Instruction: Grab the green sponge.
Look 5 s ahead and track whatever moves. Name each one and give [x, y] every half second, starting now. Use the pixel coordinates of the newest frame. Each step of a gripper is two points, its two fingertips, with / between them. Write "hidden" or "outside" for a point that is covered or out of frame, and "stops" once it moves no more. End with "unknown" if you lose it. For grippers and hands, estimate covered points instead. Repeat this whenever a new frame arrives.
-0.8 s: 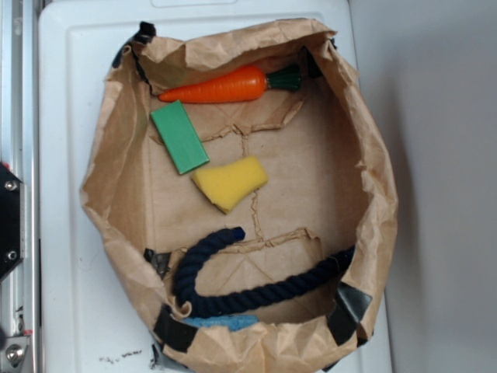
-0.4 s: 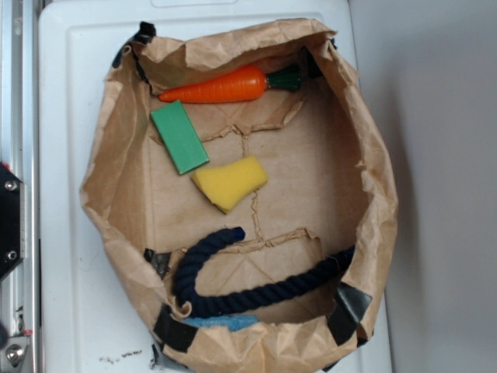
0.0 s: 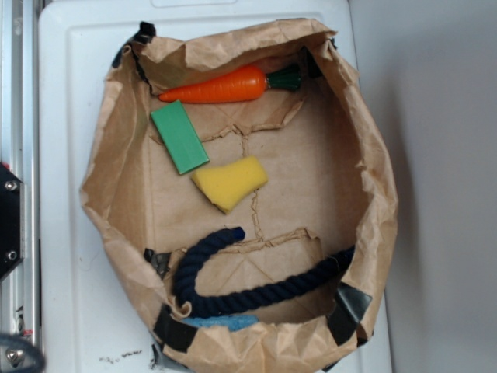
yellow sponge: [229, 183] hidden hidden hidden hidden hidden hidden hidden hidden [221, 191] [197, 207]
dark blue rope: [247, 278] [247, 278] [247, 278] [247, 278] [247, 278] [247, 278] [247, 278] [247, 278] [247, 278] [243, 281] [236, 284]
black robot gripper: outside [185, 136]/[175, 253] [220, 135]/[211, 250] [219, 127]/[213, 243] [217, 110]/[221, 218] [231, 133]/[232, 227] [222, 146]/[228, 232] [223, 157]/[232, 221] [223, 168]/[237, 210] [213, 177]/[227, 212] [190, 191]/[203, 229]

